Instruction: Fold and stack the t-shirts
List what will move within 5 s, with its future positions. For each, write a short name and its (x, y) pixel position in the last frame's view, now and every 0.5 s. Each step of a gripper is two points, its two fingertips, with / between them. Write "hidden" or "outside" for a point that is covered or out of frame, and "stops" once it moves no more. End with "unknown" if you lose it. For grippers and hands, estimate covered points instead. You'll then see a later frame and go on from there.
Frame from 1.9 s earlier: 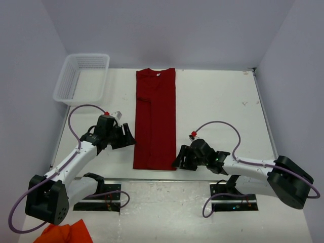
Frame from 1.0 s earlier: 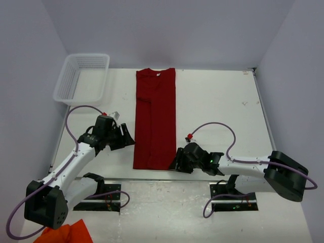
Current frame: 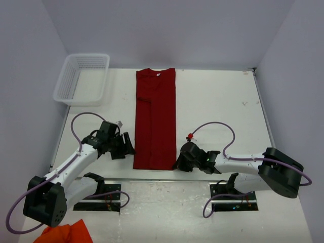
dark red t-shirt: (155, 120) (155, 120) (156, 120) (156, 121) (156, 121) (155, 122) (155, 123) (156, 117) (156, 109) (155, 104) (155, 103)
robot's left gripper: (126, 156)/(135, 153) (131, 164)/(137, 162) (133, 167)/(140, 165) (137, 167)/(137, 167) (136, 166)/(136, 166) (133, 167)/(133, 167) (133, 167)/(133, 167) (135, 152)/(135, 152) (142, 127)/(142, 127) (139, 110)/(139, 110) (141, 103)/(141, 103)
robot's right gripper: (173, 167)/(173, 167) (173, 167)/(173, 167) (174, 167)/(174, 167) (174, 167)/(174, 167) (176, 166)/(176, 166) (178, 166)/(178, 166) (173, 171)/(173, 171) (172, 159)/(172, 159) (178, 136)/(178, 136) (172, 112)/(172, 112) (172, 105)/(172, 105)

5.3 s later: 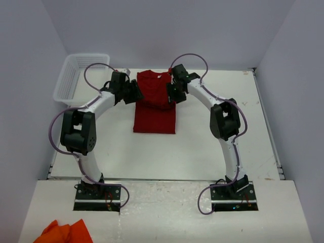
robot's left gripper: (137, 100)/(144, 98) (147, 91)/(149, 91) (161, 110)/(161, 110) (162, 107)/(162, 107) (162, 107)/(162, 107) (162, 108)/(162, 108) (162, 100)/(162, 100) (151, 93)/(151, 93) (143, 110)/(143, 110) (144, 112)/(144, 112) (144, 114)/(144, 114)
robot's right gripper: (170, 103)/(176, 103) (183, 91)/(184, 91) (167, 120)/(167, 120) (159, 127)/(159, 127) (160, 131)/(160, 131) (161, 133)/(161, 133) (157, 131)/(157, 131) (166, 115)/(166, 115) (173, 119)/(173, 119) (172, 124)/(172, 124) (171, 127)/(171, 127)

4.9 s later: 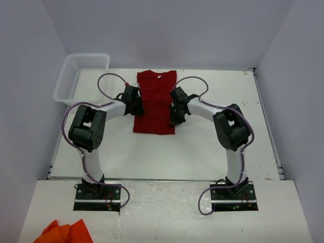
dark red t-shirt: (155, 103) (154, 110) (154, 120) (155, 127) (155, 130) stops
robot's left gripper: (144, 113)/(144, 113) (143, 122)/(143, 122) (141, 132)/(141, 132) (140, 138)/(140, 138) (138, 139)/(138, 139) (134, 136)/(137, 136) (134, 142)/(137, 142) (133, 143)/(137, 143) (129, 148)/(136, 147) (129, 160)/(136, 158) (131, 165)/(137, 163)
robot's right gripper: (171, 127)/(171, 127) (172, 134)/(172, 134) (172, 147)/(172, 147) (173, 156)/(173, 156) (172, 156)/(176, 156) (177, 162)/(185, 161) (172, 165)/(183, 165) (172, 163)/(178, 163) (176, 163)/(176, 163) stops

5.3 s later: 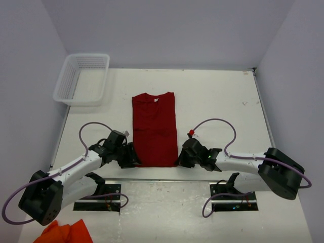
dark red t-shirt: (155, 131) (154, 132) (153, 132) (154, 133) (154, 132) (155, 125) (155, 119) (155, 113) (154, 109) stops
robot's left gripper: (135, 165)/(140, 163) (137, 166)/(137, 166) (134, 166)/(134, 166) (134, 166)/(134, 166) (134, 164)/(134, 164) (135, 156)/(135, 156) (141, 130)/(141, 130) (135, 107)/(135, 107) (129, 92)/(144, 88) (151, 82)/(151, 82) (156, 95)/(156, 95)
robot's right gripper: (176, 163)/(176, 163) (175, 163)/(175, 163) (177, 163)/(177, 163) (179, 164)/(179, 164) (178, 165)/(178, 165) (178, 156)/(178, 156) (179, 128)/(179, 128) (170, 96)/(170, 96) (167, 91)/(180, 89) (172, 95)/(172, 95) (159, 114)/(159, 114)

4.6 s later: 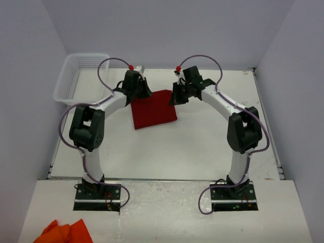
dark red t-shirt: (154, 109) (154, 109) (154, 109) (155, 109) (155, 108) (155, 108) (155, 108) (155, 109) (156, 111) (156, 114) (155, 116)
robot's left gripper: (152, 94)/(152, 94) (156, 96)/(156, 96) (157, 102)/(157, 102) (158, 101)/(158, 101) (158, 97)/(158, 97) (158, 90)/(160, 90) (163, 99)/(164, 99) (161, 107)/(162, 106) (164, 112)/(164, 112) (164, 114)/(165, 114) (164, 116)/(164, 116)
robot's right gripper: (169, 105)/(169, 105) (158, 115)/(158, 115) (159, 112)/(159, 112) (164, 115)/(164, 115) (167, 106)/(168, 106) (171, 108)/(181, 108) (175, 99)/(185, 100) (174, 104)/(183, 105) (174, 110)/(183, 112) (171, 111)/(180, 115) (163, 111)/(171, 116)

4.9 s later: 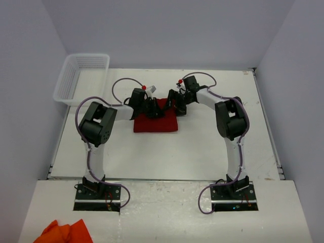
dark red t-shirt: (155, 116) (155, 116) (155, 117) (156, 117) (167, 109) (182, 102) (203, 97) (225, 92) (232, 89) stops
robot's left gripper: (164, 115)/(164, 115) (164, 116)/(165, 116) (164, 117)/(165, 117) (160, 110)/(163, 110) (162, 103)/(167, 104) (164, 123)/(168, 124) (158, 129)/(163, 130) (157, 133)/(161, 135) (157, 135)/(161, 137) (156, 136)/(161, 138) (154, 132)/(159, 134)
robot's right gripper: (163, 111)/(172, 116) (165, 113)/(169, 115) (167, 114)/(167, 114) (168, 114)/(168, 114) (174, 104)/(174, 104) (197, 95)/(197, 95) (223, 88)/(223, 88) (242, 89)/(242, 89) (249, 85)/(249, 85) (244, 81)/(259, 78) (219, 66)/(236, 64)

